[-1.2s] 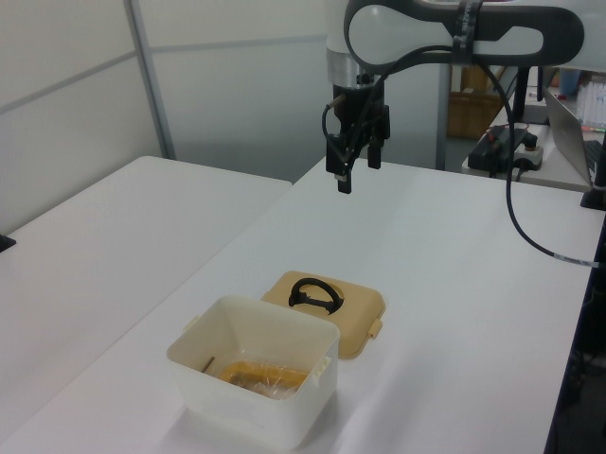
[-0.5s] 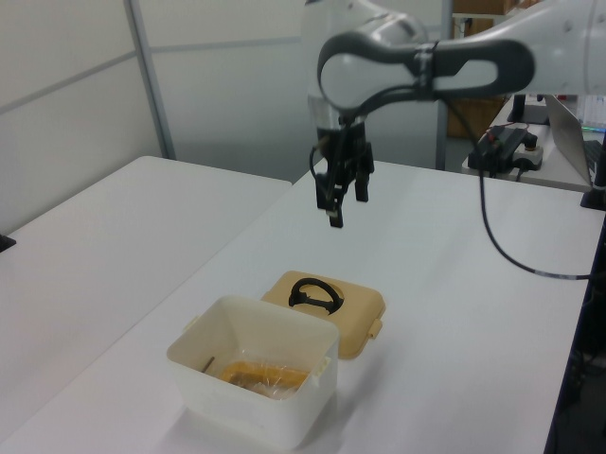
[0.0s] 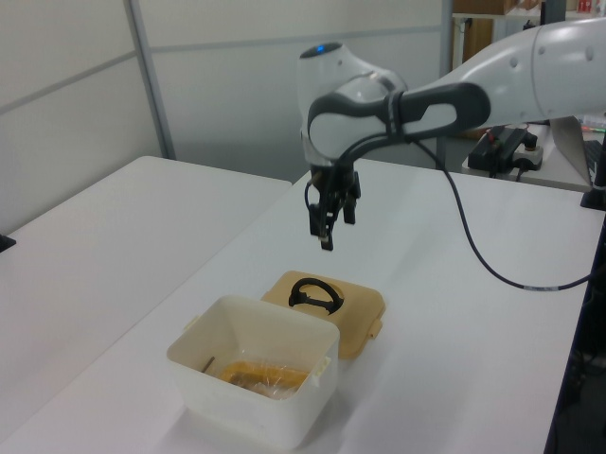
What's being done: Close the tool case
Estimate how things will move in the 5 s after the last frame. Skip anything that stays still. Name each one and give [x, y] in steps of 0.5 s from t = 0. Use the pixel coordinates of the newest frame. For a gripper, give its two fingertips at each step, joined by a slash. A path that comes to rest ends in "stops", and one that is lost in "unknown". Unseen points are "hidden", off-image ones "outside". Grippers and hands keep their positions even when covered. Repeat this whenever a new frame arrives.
tan case lid with black handle: [321, 312] [321, 312] [322, 311] [322, 304] [334, 271] [329, 264] [288, 306] [261, 330] [257, 339] stops
gripper: [349, 224]/[329, 249] [334, 271]/[313, 296] [327, 276]/[315, 290] [323, 281]/[320, 284] [336, 231]/[333, 234] [330, 222]/[327, 225] [285, 264]/[281, 267] [260, 293]/[256, 297] [257, 304]/[253, 307] [264, 301]/[248, 319] [284, 251]/[254, 281]

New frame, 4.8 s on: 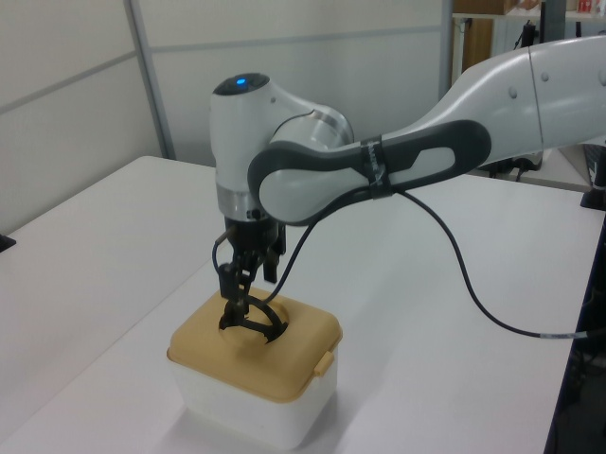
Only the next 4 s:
gripper: [269, 282]/[243, 310] [337, 197]/[311, 225] [384, 162]/[358, 186] [383, 170]/[358, 194] stops

